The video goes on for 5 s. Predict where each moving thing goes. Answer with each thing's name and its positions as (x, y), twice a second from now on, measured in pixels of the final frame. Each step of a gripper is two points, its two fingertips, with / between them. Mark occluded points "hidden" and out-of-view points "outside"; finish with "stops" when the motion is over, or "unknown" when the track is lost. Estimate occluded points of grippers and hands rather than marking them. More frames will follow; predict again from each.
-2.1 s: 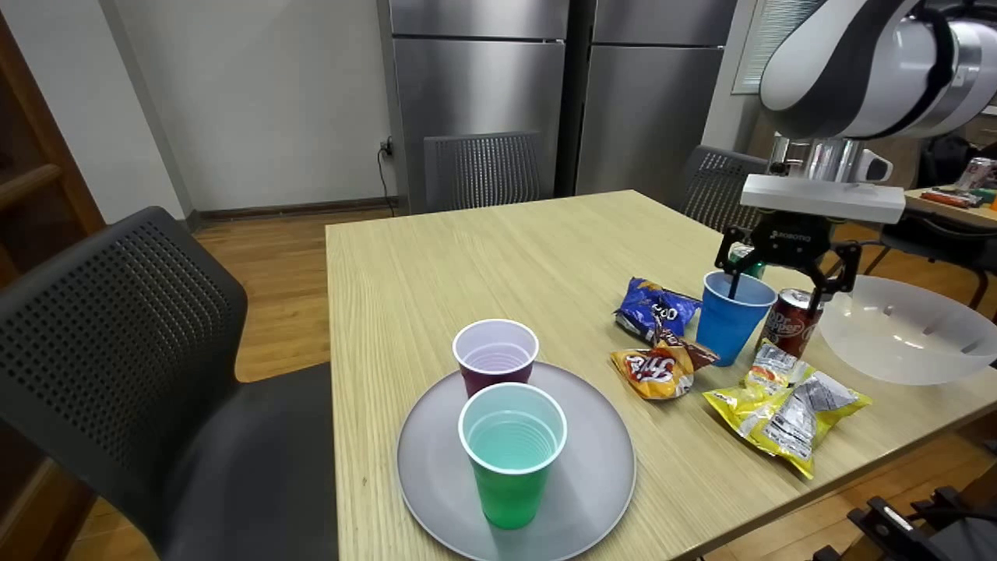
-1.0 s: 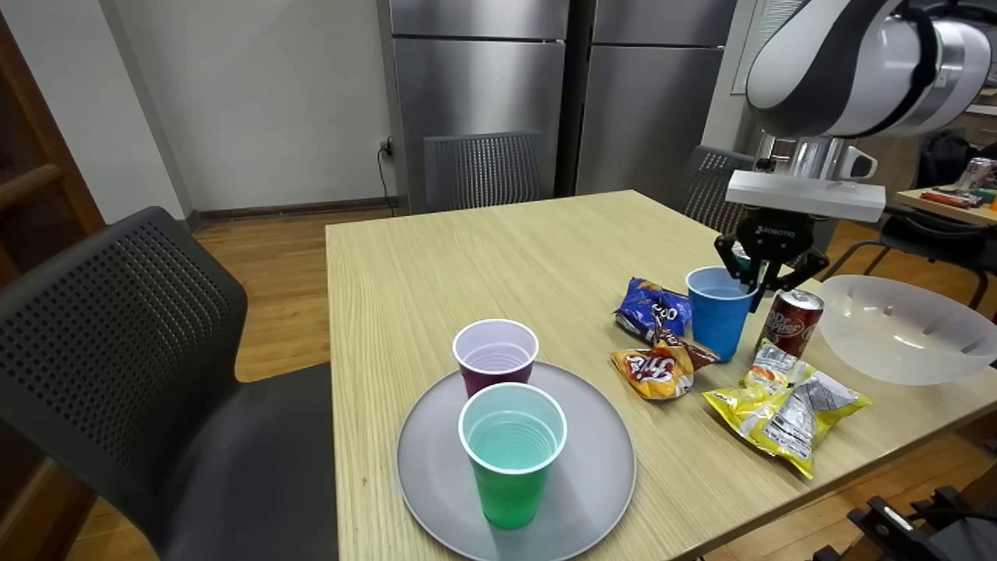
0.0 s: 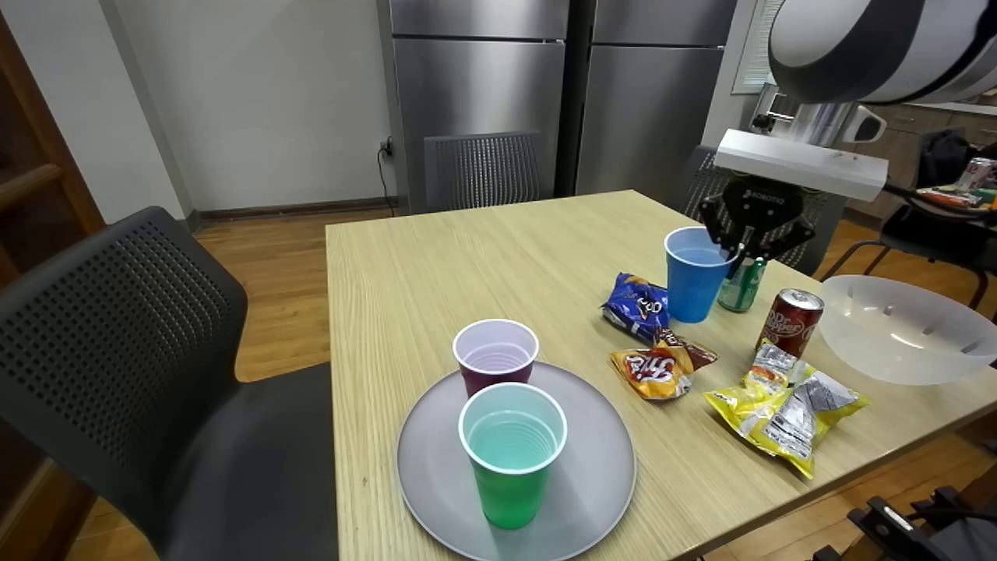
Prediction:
blue plastic cup: (696, 273) (689, 260) (660, 266) (646, 304) (640, 342) (629, 369) (611, 378) (592, 388) (582, 395) stops
gripper: (728, 276)/(726, 275) (724, 262)/(721, 261) (695, 268)/(692, 267) (687, 302)/(684, 301) (686, 340)/(682, 339) (671, 373)/(667, 372) (651, 380)/(648, 380) (631, 385)/(628, 384) (621, 393)/(618, 393) (635, 396)/(597, 390) (657, 376)/(575, 364)

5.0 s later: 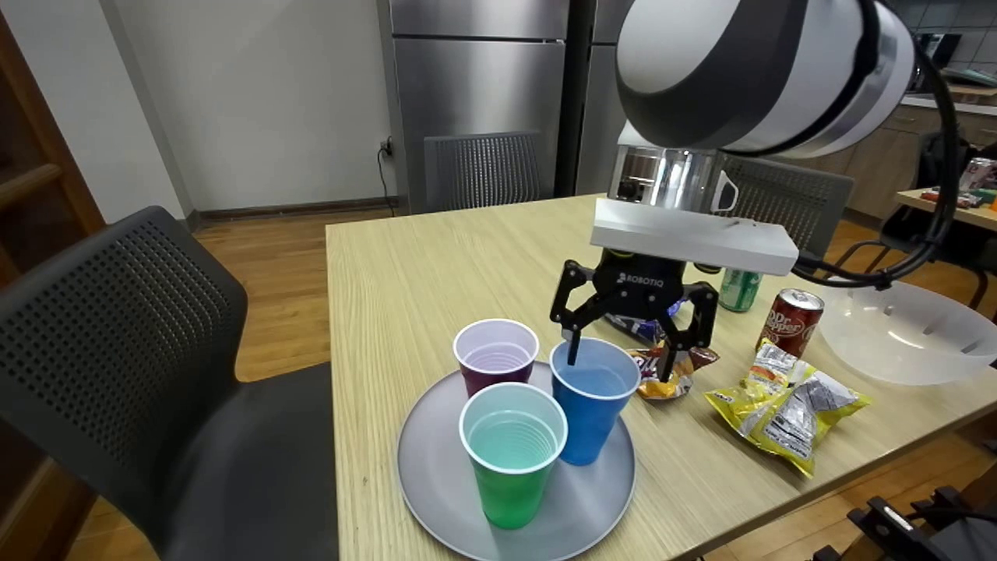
gripper: (657, 376)/(575, 364) (680, 351)/(595, 338) (716, 318)/(630, 306) (744, 290)/(663, 283) (749, 259)/(674, 257) (750, 260)/(676, 259) (741, 264)/(670, 263) (723, 262)/(659, 263) (703, 262)/(644, 264) (688, 275)/(634, 278) (678, 287)/(626, 290)

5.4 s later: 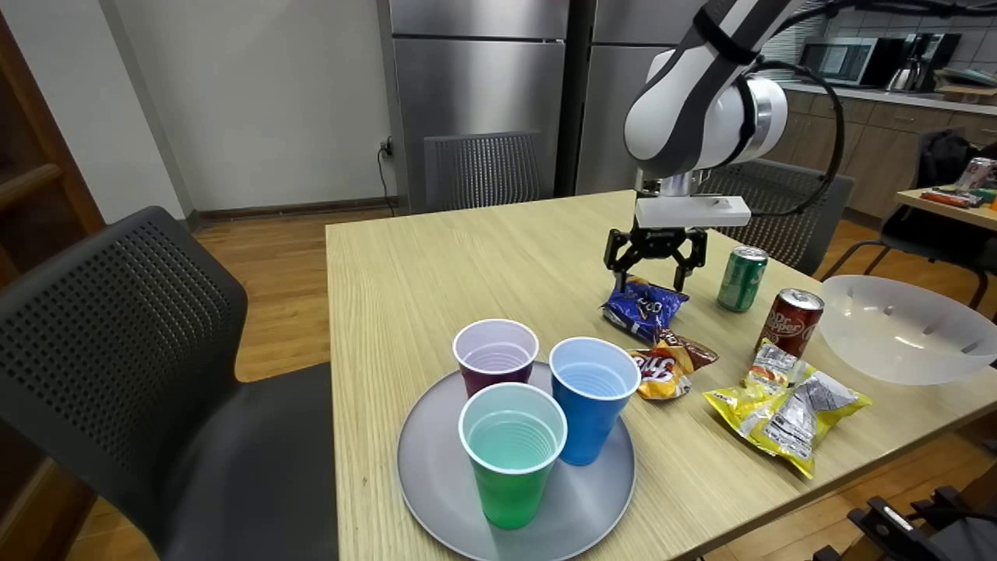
blue snack bag: (642, 307) (641, 307) (641, 307) (638, 299) (642, 276) (669, 255) (710, 238) (770, 228) (833, 234) (880, 260) (911, 285)
gripper: (674, 289)/(623, 292) (664, 297)/(627, 300) (648, 300)/(640, 301) (642, 293)/(641, 293) (642, 265)/(641, 265) (666, 241)/(665, 241) (714, 225)/(714, 225) (774, 215)/(774, 215) (838, 220)/(837, 220) (899, 247)/(898, 246) (923, 277)/(922, 277)

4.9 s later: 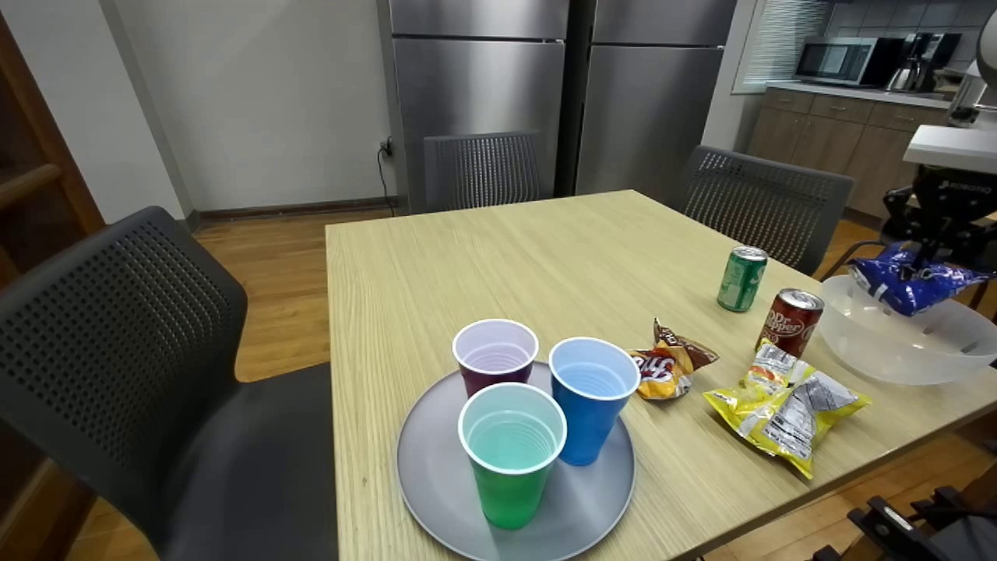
blue snack bag: (913, 280) (905, 298) (897, 316) (894, 326) stops
gripper: (919, 268)/(918, 268) (917, 293)/(916, 293) (901, 304)/(900, 303) (891, 319)/(890, 319) (887, 325)/(887, 325) (898, 324)/(867, 316) (921, 297)/(850, 278) (915, 265)/(835, 247) (897, 261)/(813, 244) (881, 302)/(791, 287) (881, 341)/(786, 327)

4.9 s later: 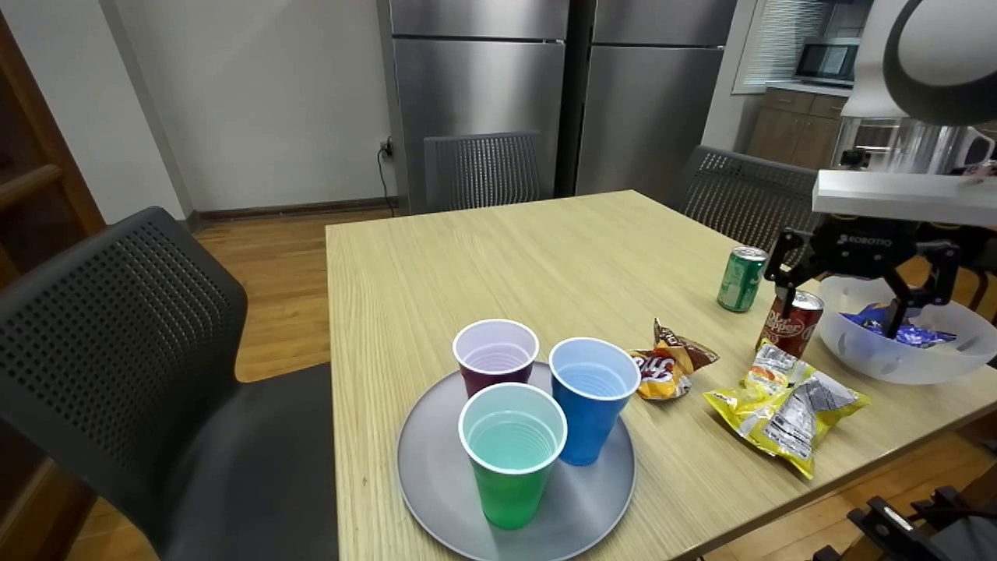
yellow snack bag: (787, 407) (787, 407) (787, 407) (787, 407) (788, 408) (799, 414) (795, 407) (790, 389) (795, 357) (814, 312) (839, 273)
gripper: (883, 331)/(788, 317) (862, 365)/(769, 347) (858, 399)/(766, 377) (868, 417)/(775, 392) (852, 418)/(775, 395) (814, 407)/(790, 400) (797, 398)/(796, 397) (791, 382)/(790, 382) (802, 348)/(801, 348) (825, 300)/(824, 299) (846, 257)/(845, 256)

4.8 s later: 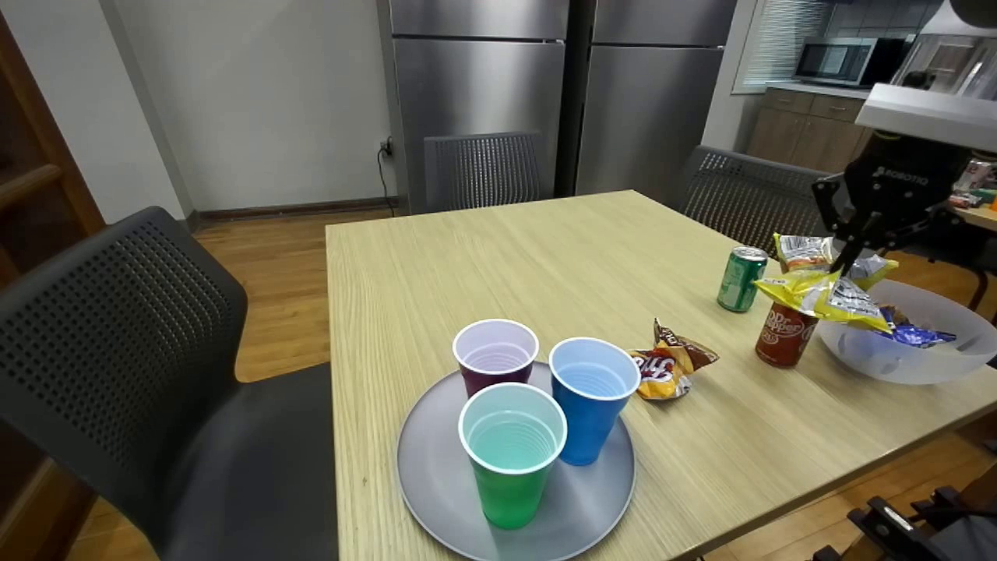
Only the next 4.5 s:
yellow snack bag: (827, 282) (858, 259) (906, 253) (919, 265) (900, 281) (883, 295) stops
gripper: (837, 272)/(837, 272) (863, 244)/(862, 244) (920, 240)/(919, 239) (936, 258)/(935, 258) (904, 268)/(904, 267) (881, 290)/(880, 289) (883, 293)/(872, 288) (903, 270)/(854, 249) (907, 249)/(831, 224) (869, 246)/(790, 226)

